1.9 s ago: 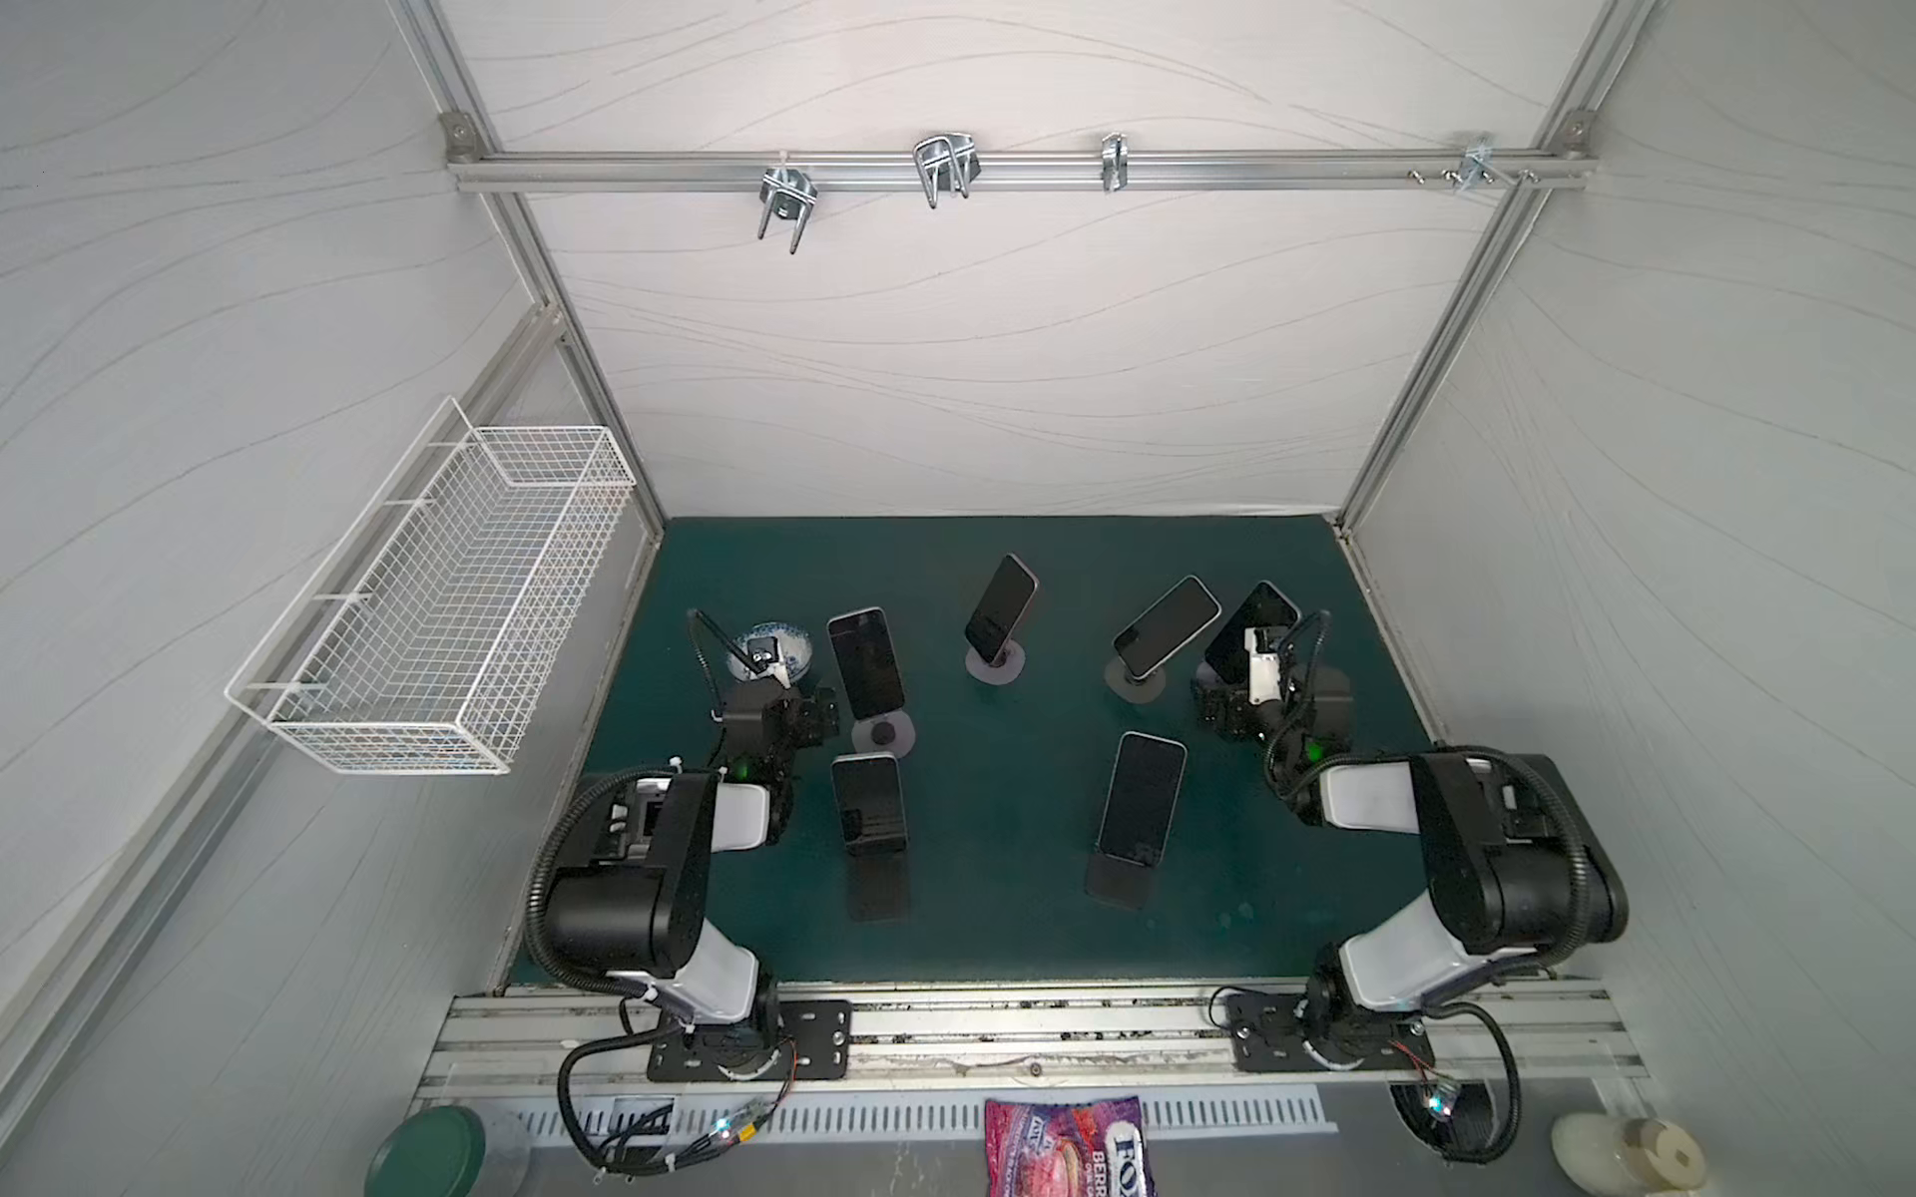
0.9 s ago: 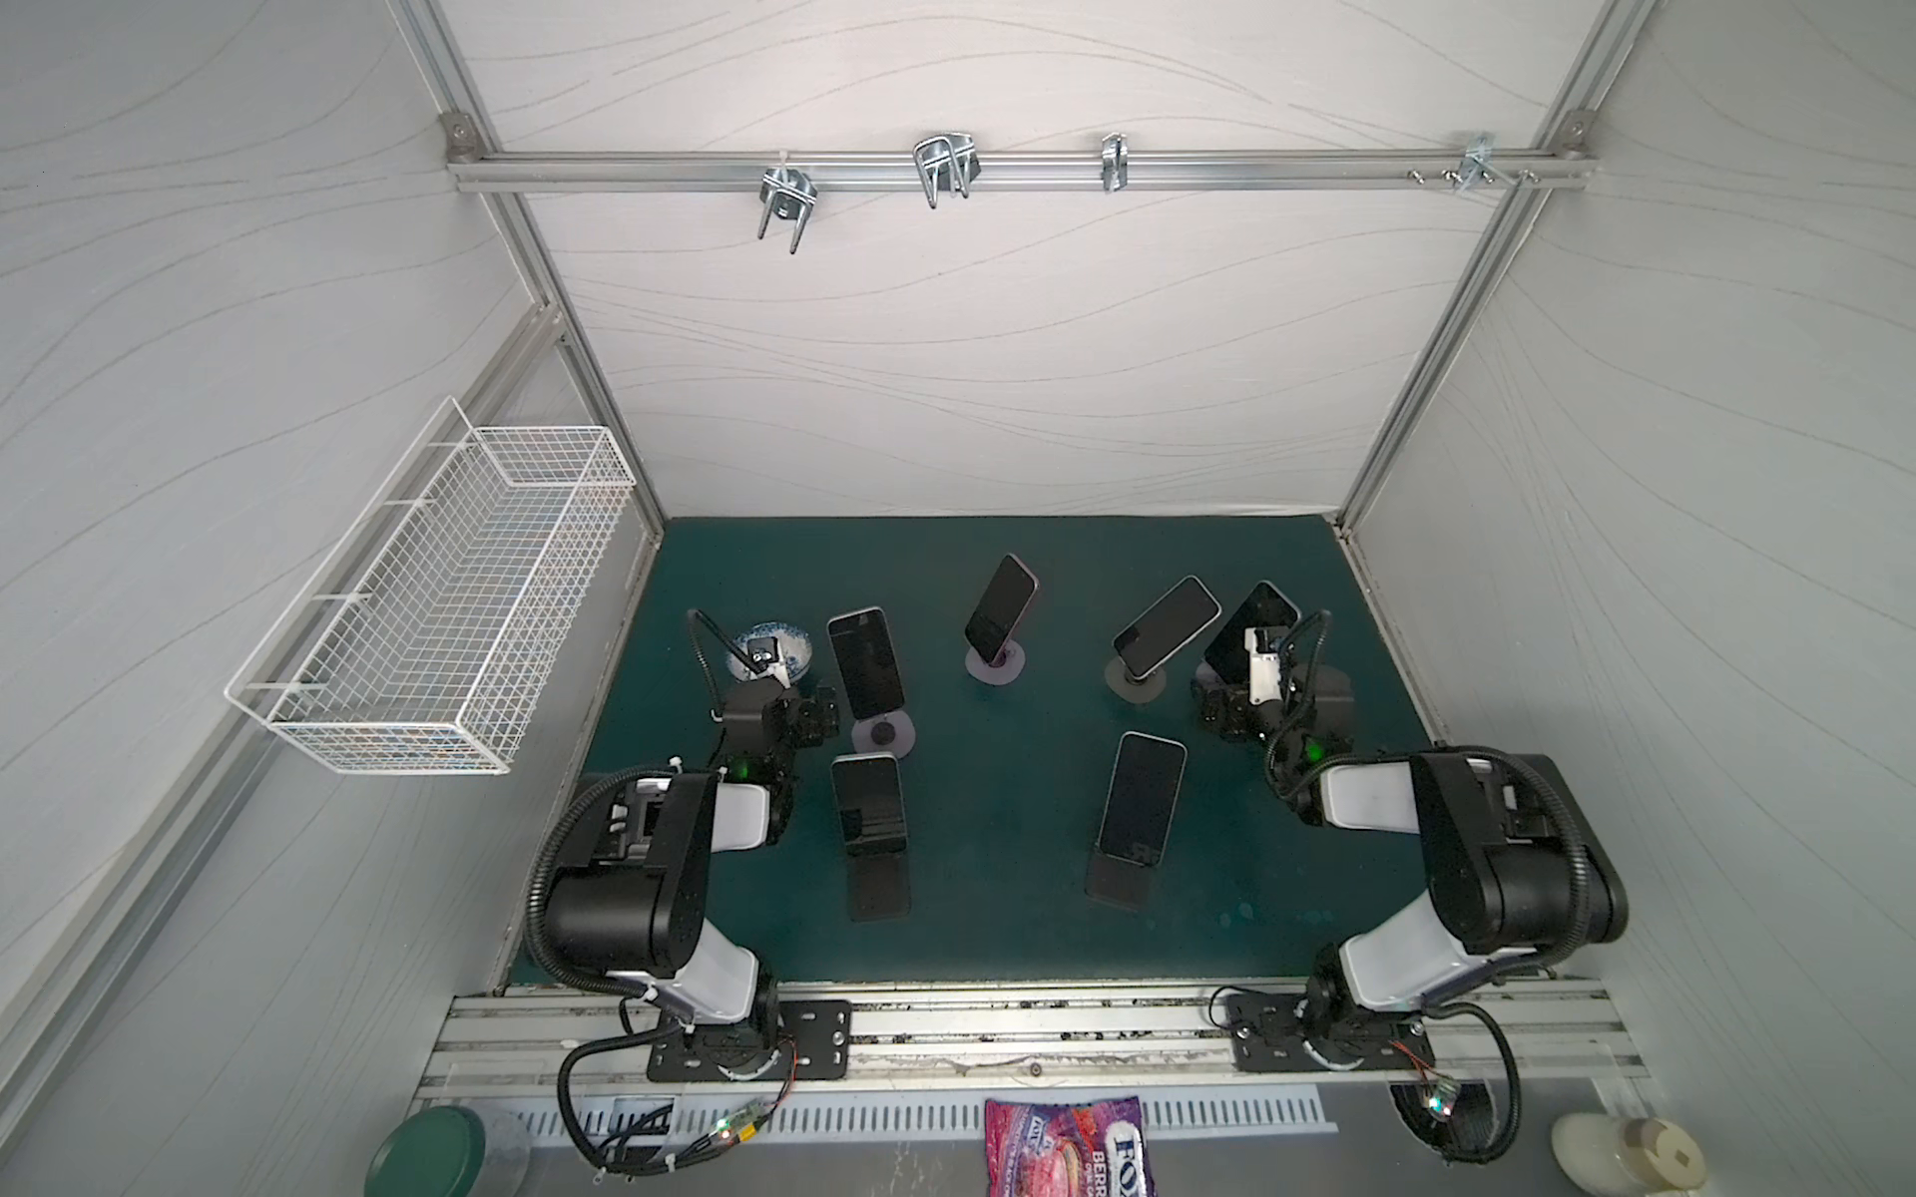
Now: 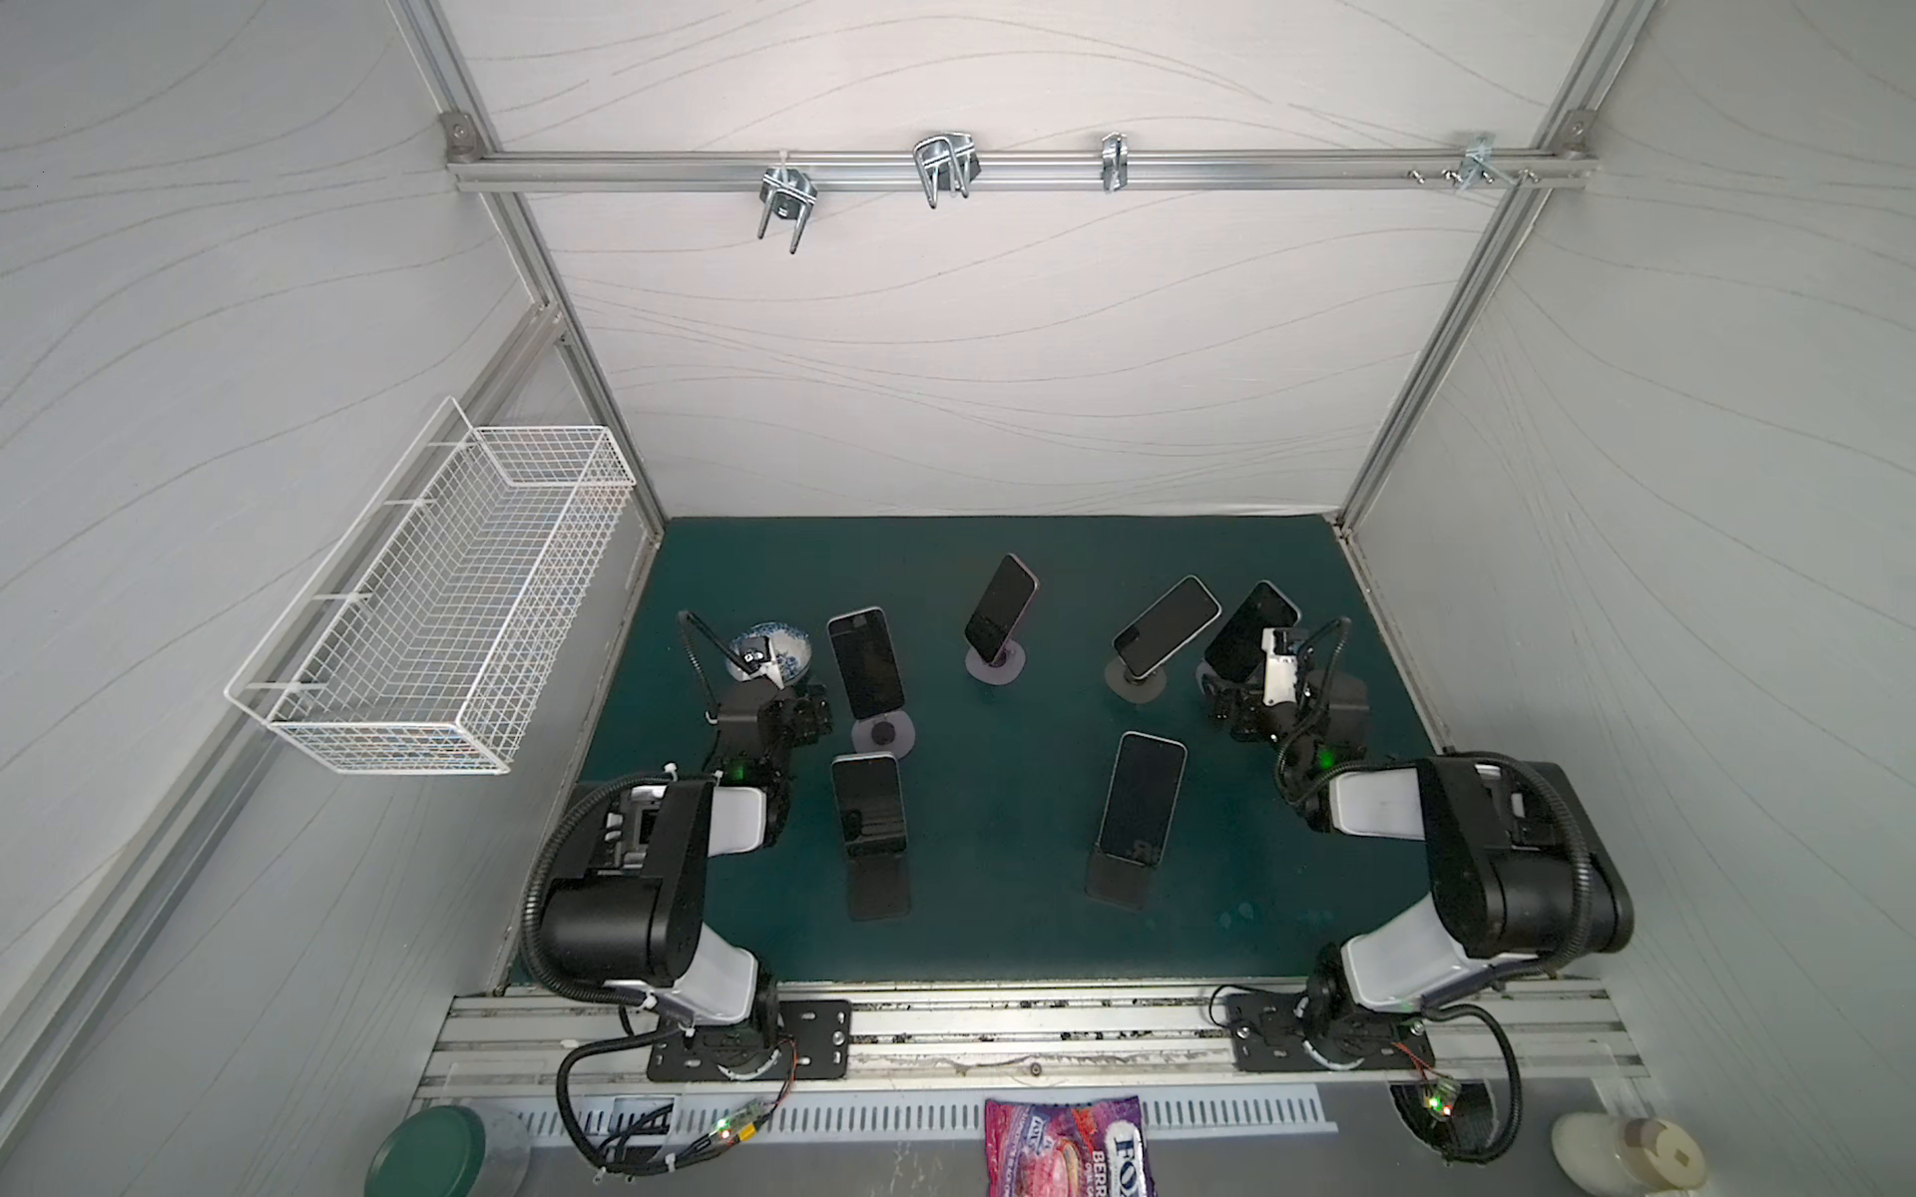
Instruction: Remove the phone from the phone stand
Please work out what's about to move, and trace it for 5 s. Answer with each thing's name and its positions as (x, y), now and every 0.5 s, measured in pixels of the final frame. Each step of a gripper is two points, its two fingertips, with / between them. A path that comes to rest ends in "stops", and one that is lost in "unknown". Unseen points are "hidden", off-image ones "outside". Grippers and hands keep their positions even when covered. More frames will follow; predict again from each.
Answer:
left gripper: (811, 691)/(826, 712) (796, 679)/(811, 700) (784, 667)/(805, 691) (769, 628)/(793, 662) (769, 573)/(786, 621) (846, 577)/(849, 630) (901, 691)/(892, 735) (930, 766)/(906, 802) (953, 801)/(912, 841) stops
right gripper: (1209, 715)/(1218, 685) (1230, 718)/(1239, 688) (1248, 709)/(1260, 679) (1278, 691)/(1290, 652) (1268, 686)/(1283, 645) (1223, 757)/(1236, 713) (1153, 816)/(1162, 754) (1120, 818)/(1155, 780) (1105, 805)/(1171, 799) (1100, 795)/(1181, 801) (1095, 789)/(1183, 798)

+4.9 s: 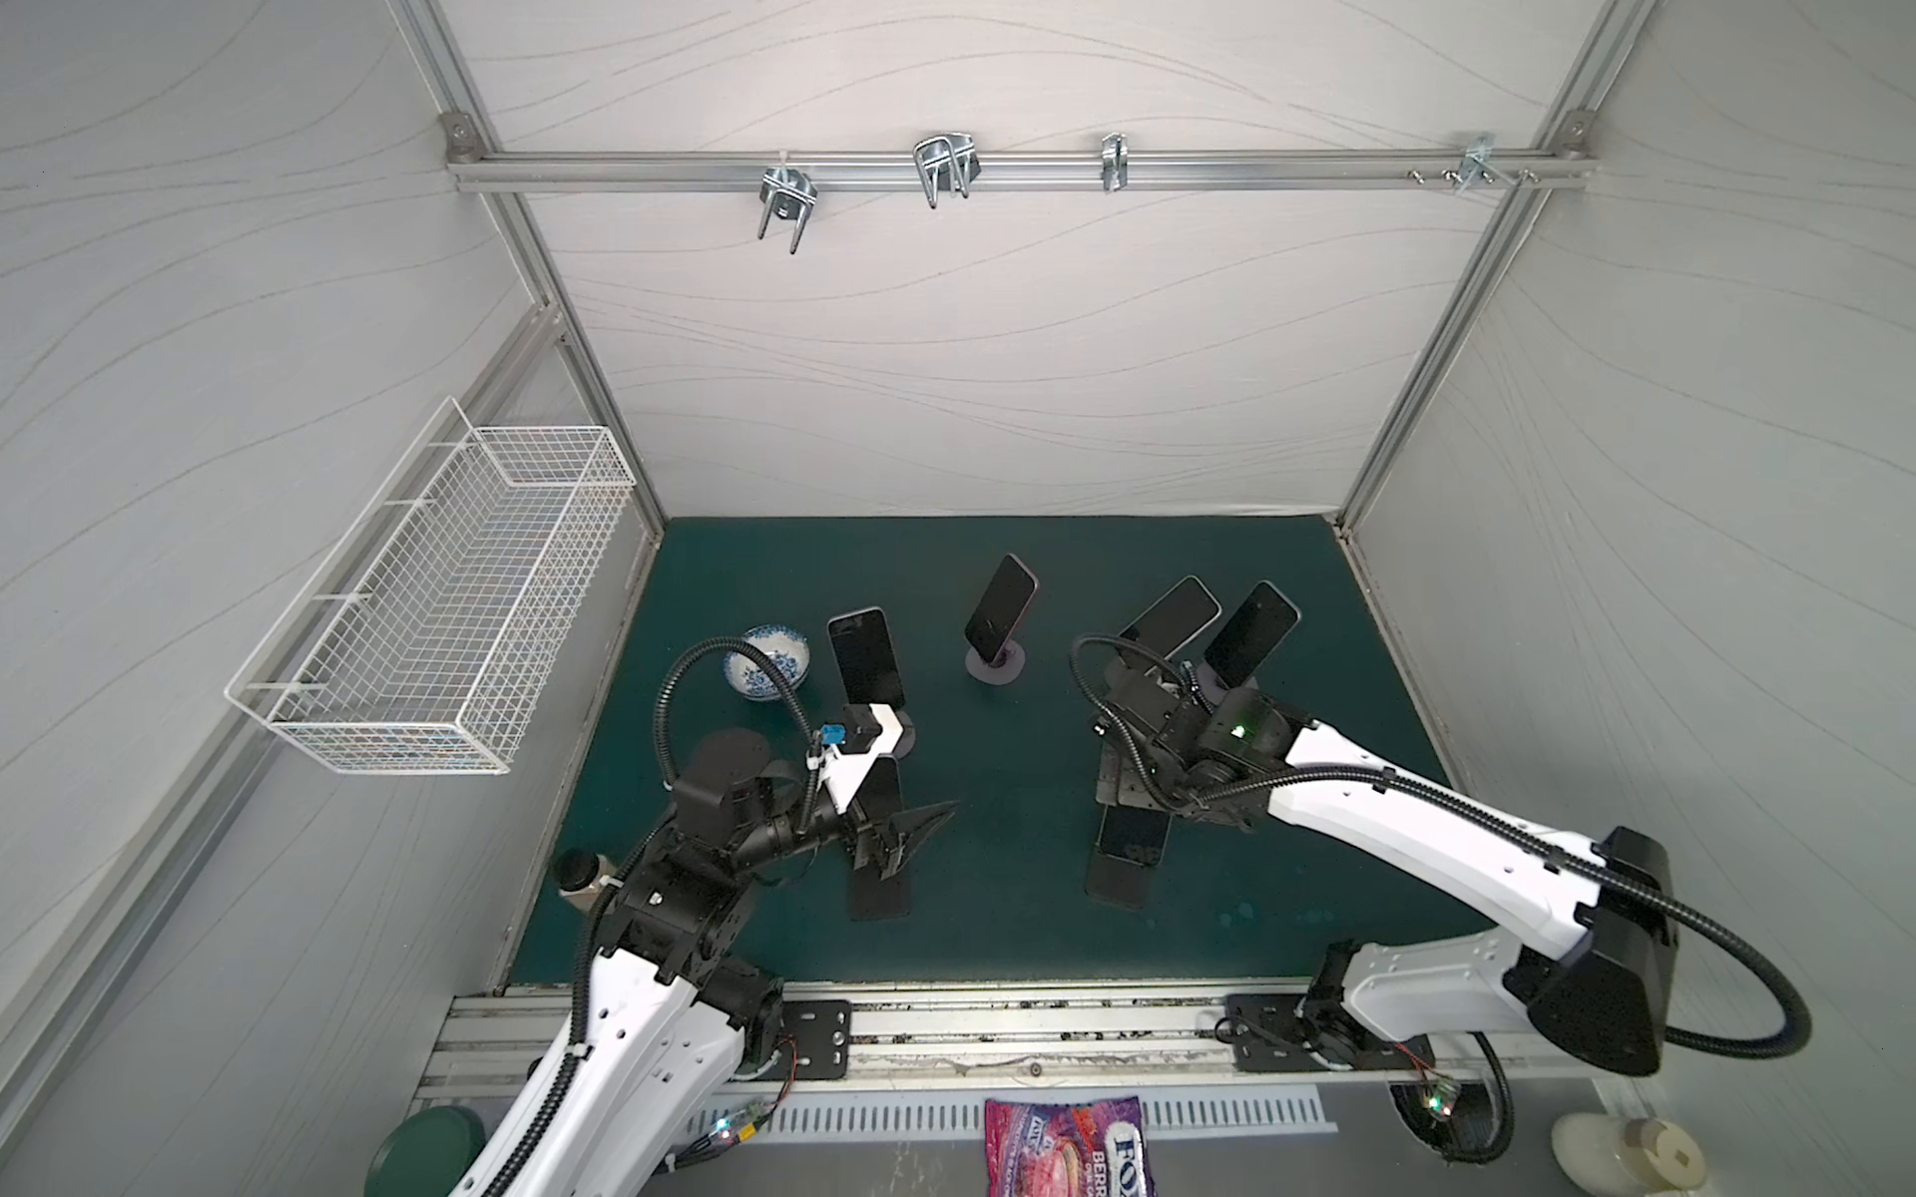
large black smartphone: (1141, 799) (1141, 799) (1141, 799) (1141, 799) (1141, 797) (1142, 794) (1148, 785) (1156, 771) (1159, 754) (1190, 749) (1243, 751)
left gripper: (955, 802)/(910, 850) (955, 799)/(907, 847) (954, 798)/(907, 846) (952, 796)/(907, 844) (952, 794)/(907, 842) (951, 792)/(906, 840) (950, 789)/(905, 837) (958, 788)/(912, 836) (997, 793)/(943, 839) (1074, 791)/(1017, 829) (1142, 790)/(1083, 824)
right gripper: (1096, 790)/(1183, 799) (1093, 784)/(1183, 796) (1093, 781)/(1181, 793) (1093, 779)/(1180, 791) (1097, 776)/(1178, 788) (1104, 773)/(1178, 785) (1112, 764)/(1184, 776) (1121, 751)/(1192, 762) (1130, 732)/(1199, 744) (1166, 720)/(1230, 737) (1219, 718)/(1284, 736)

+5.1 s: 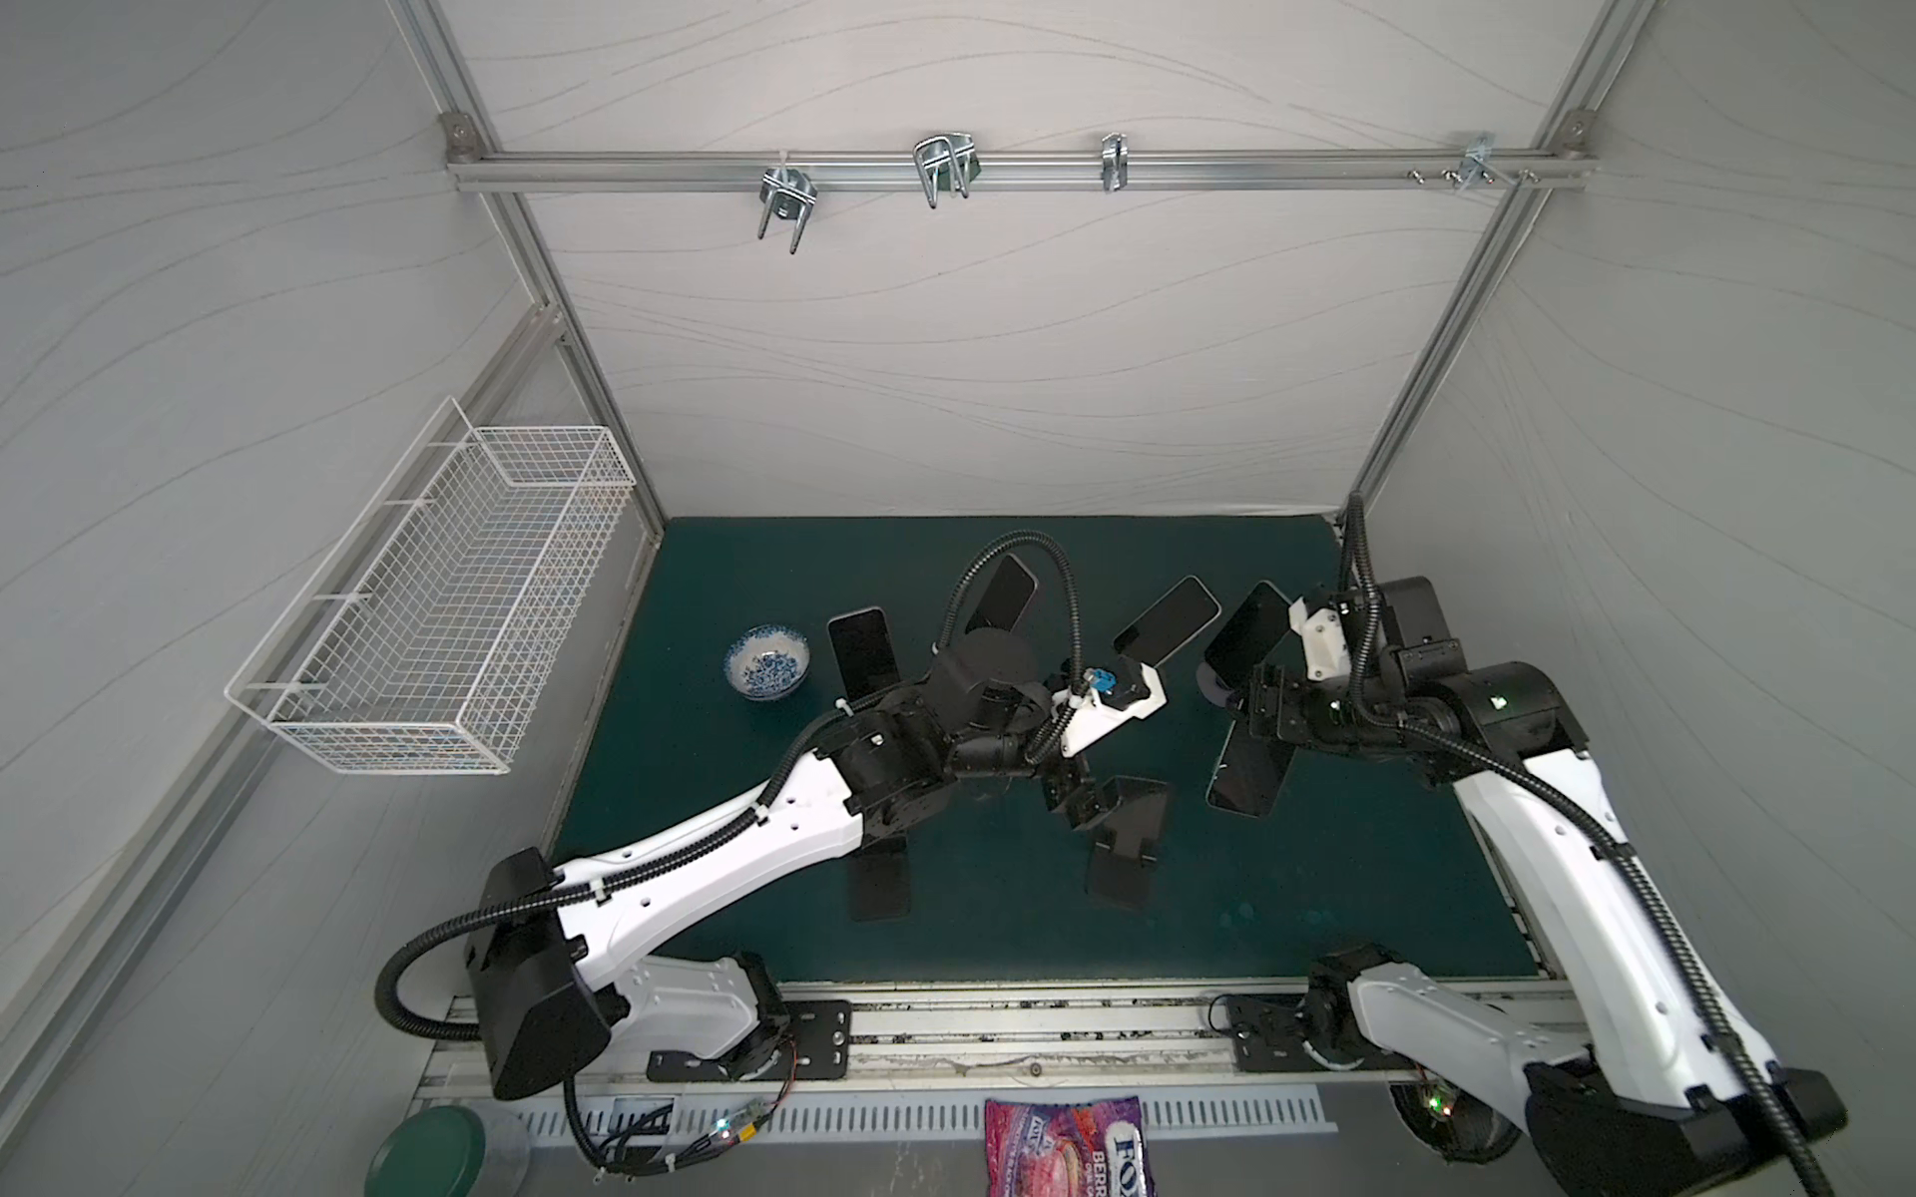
large black smartphone: (1254, 751) (1290, 778) (1288, 795) (1282, 800) (1274, 795) stops
left gripper: (1156, 790)/(1096, 823) (1197, 805)/(1135, 844) (1172, 837)/(1115, 867) (1156, 868)/(1097, 891) (1153, 884)/(1087, 905) (1153, 892)/(1084, 913) (1153, 895)/(1084, 916) (1153, 895)/(1084, 916) (1153, 892)/(1084, 913) (1149, 890)/(1080, 911) (1141, 876)/(1073, 901)
right gripper: (1230, 718)/(1296, 736) (1263, 742)/(1329, 760) (1265, 751)/(1331, 775) (1266, 752)/(1330, 783) (1263, 747)/(1326, 781) (1257, 739)/(1320, 775) (1260, 736)/(1320, 769) (1260, 733)/(1320, 769) (1263, 727)/(1326, 757) (1265, 719)/(1338, 765) (1264, 707)/(1339, 763)

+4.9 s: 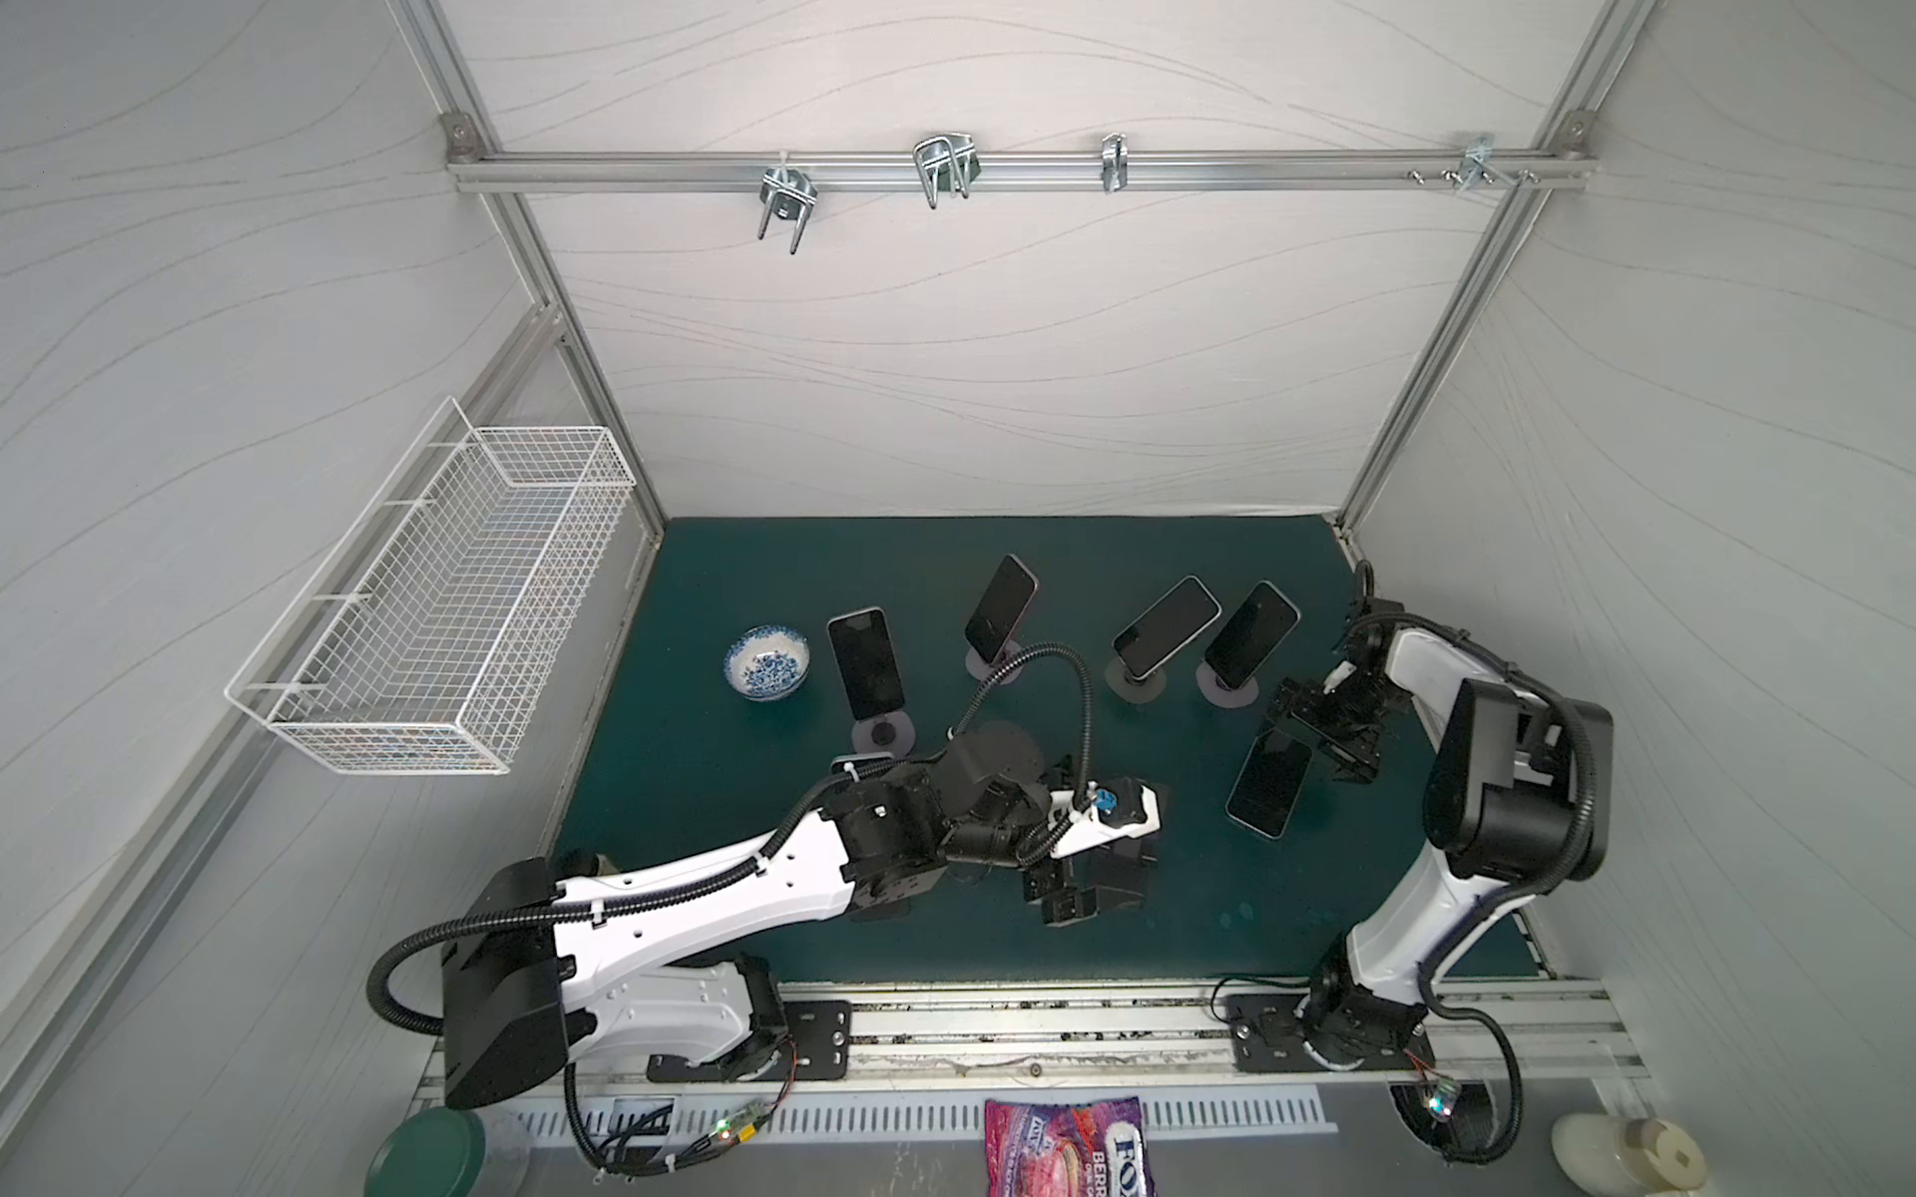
left gripper: (1147, 889)/(1078, 910) (1119, 827)/(1053, 867) (1054, 773)/(1002, 822) (920, 767)/(874, 797) (847, 818)/(786, 827) (870, 845)/(804, 852) (906, 831)/(839, 839) (910, 814)/(841, 820) (919, 796)/(841, 802) stops
right gripper: (1266, 712)/(1347, 772) (1255, 688)/(1306, 727) (1198, 665)/(1230, 694) (1099, 658)/(1135, 694) (1068, 673)/(1110, 709) (1064, 682)/(1106, 716) stops

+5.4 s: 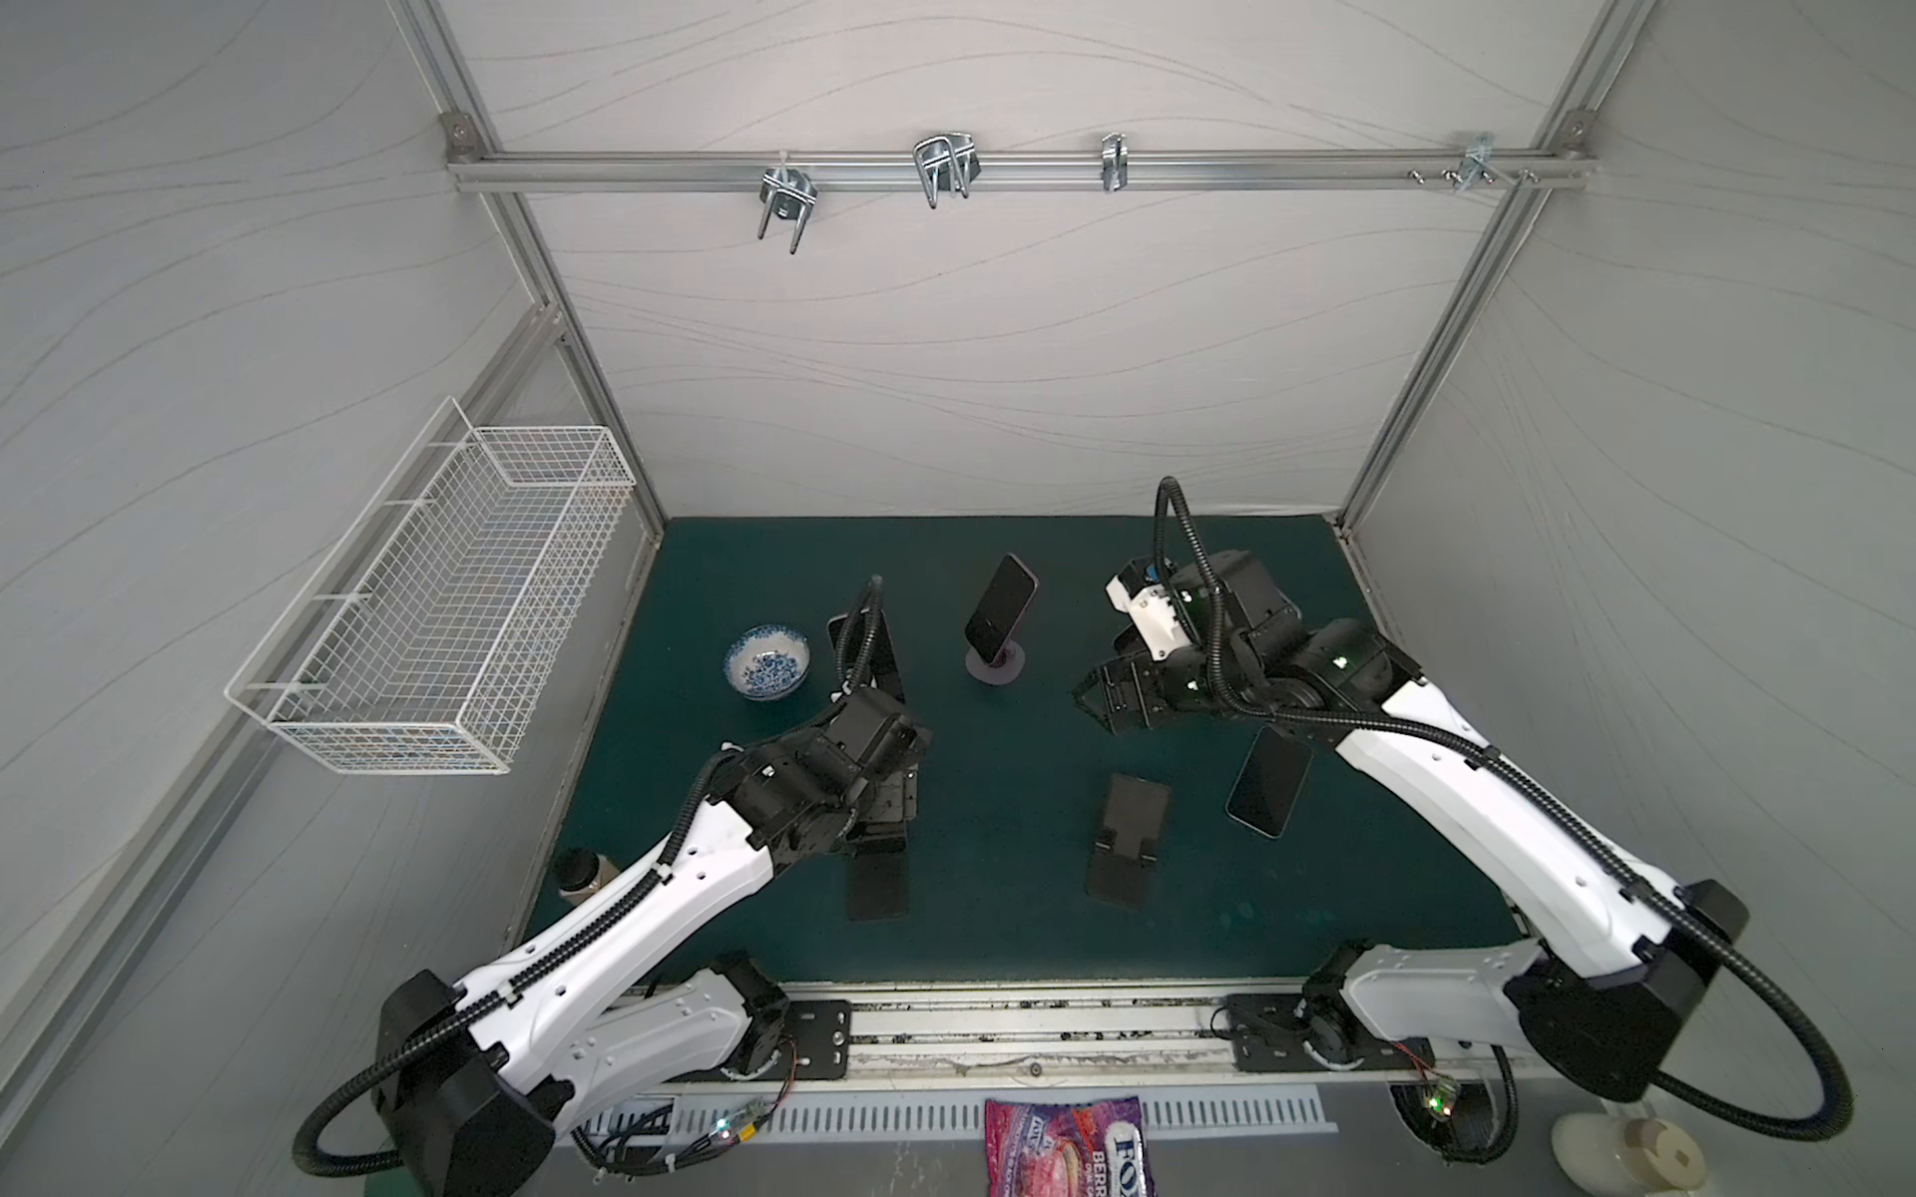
black smartphone: (868, 802) (868, 802) (869, 801) (870, 794) (882, 788) (917, 790) (952, 792) (981, 800) (998, 815) stops
left gripper: (913, 793)/(835, 799) (908, 795)/(835, 799) (904, 795)/(835, 798) (903, 787)/(834, 790) (915, 775)/(846, 778) (951, 768)/(881, 770) (987, 761)/(916, 762) (1018, 763)/(946, 762) (1037, 776)/(965, 773) stops
right gripper: (1072, 694)/(1114, 730) (1072, 698)/(1114, 734) (1072, 700)/(1114, 736) (1072, 700)/(1114, 735) (1081, 694)/(1121, 728) (1103, 679)/(1140, 714) (1125, 664)/(1159, 700) (1144, 655)/(1176, 691) stops

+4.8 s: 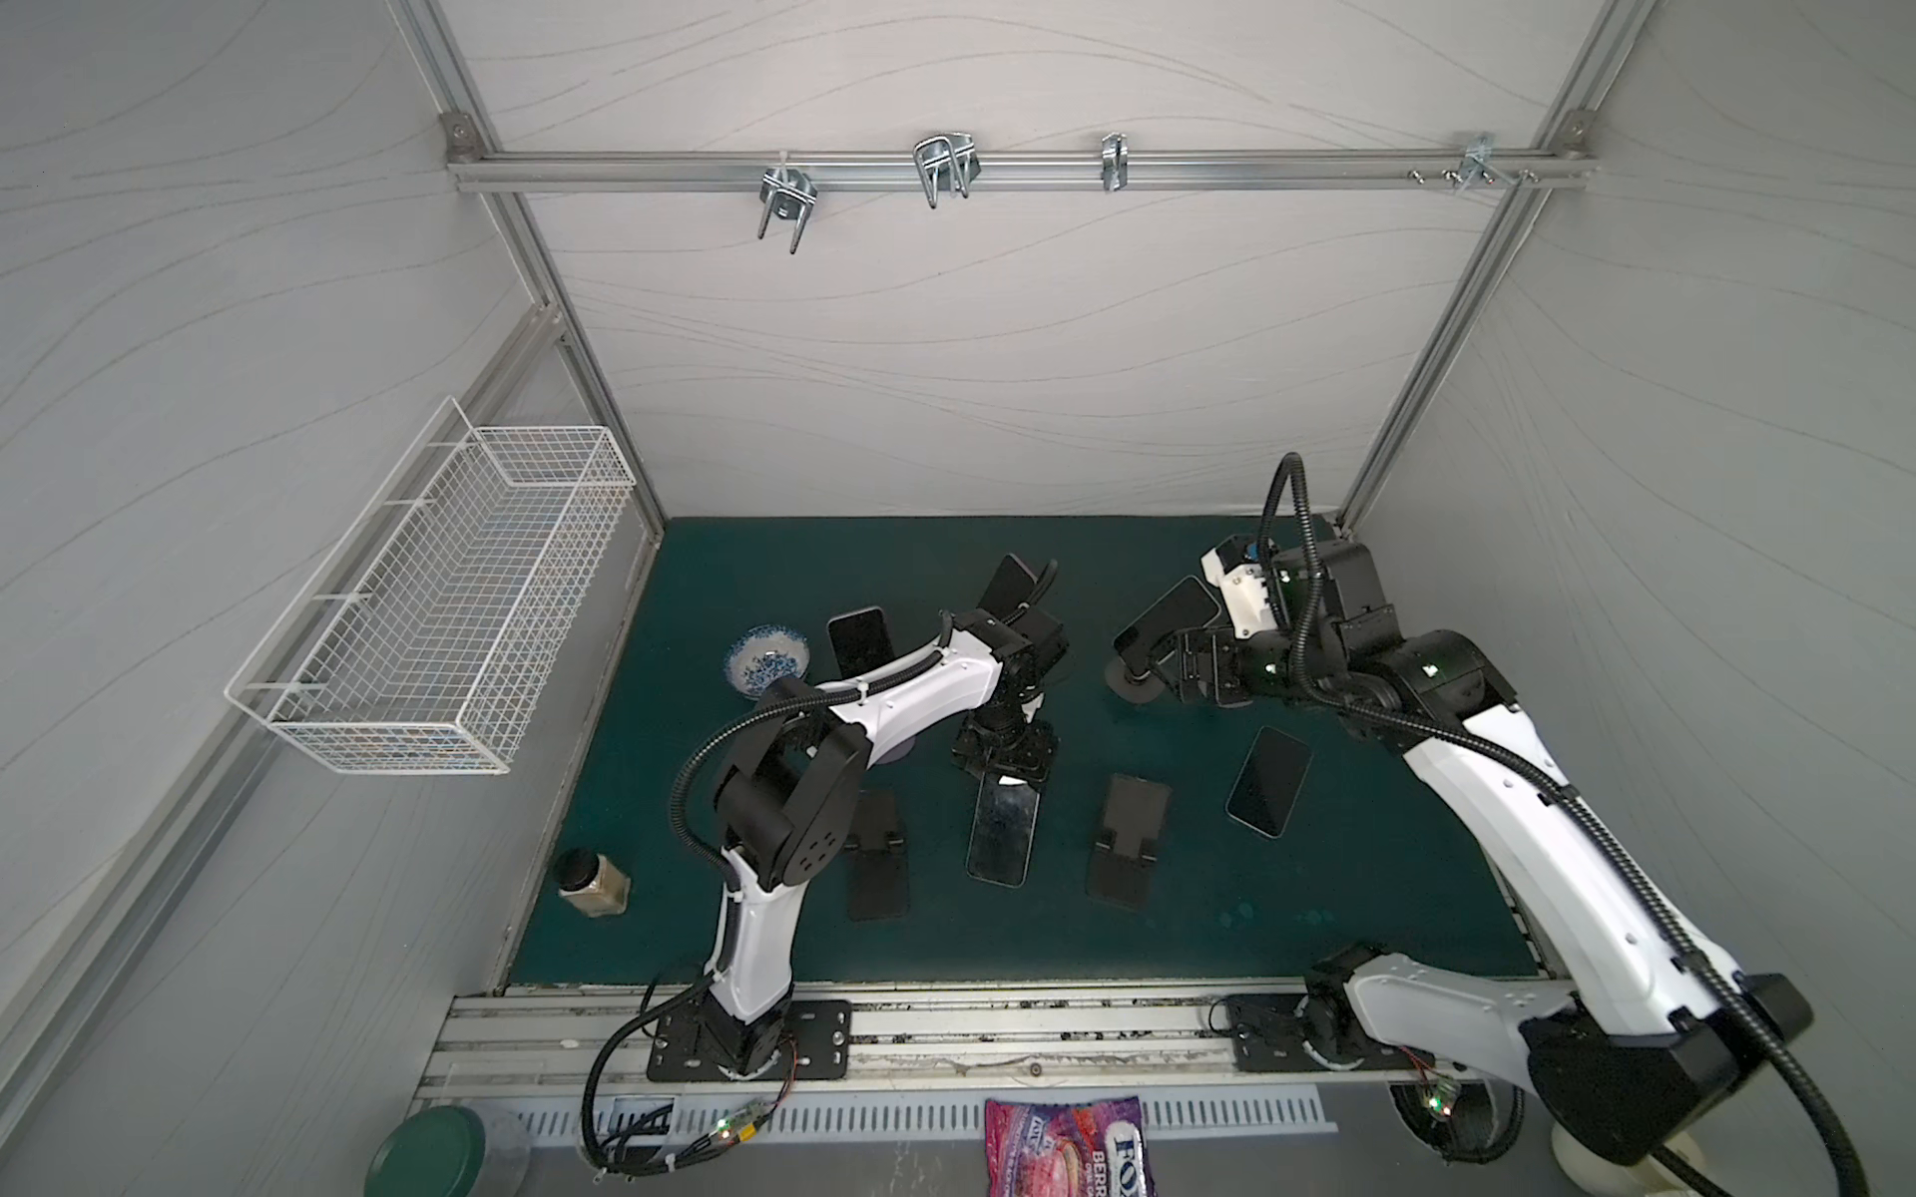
left gripper: (1045, 784)/(973, 775) (1051, 784)/(979, 775) (1051, 784)/(979, 775) (1051, 784)/(979, 775) (1051, 785)/(978, 775) (1054, 787)/(976, 775) (1056, 787)/(971, 773) (1057, 785)/(966, 770) (1057, 780)/(964, 765) (1057, 758)/(964, 743) (1057, 736)/(961, 718)

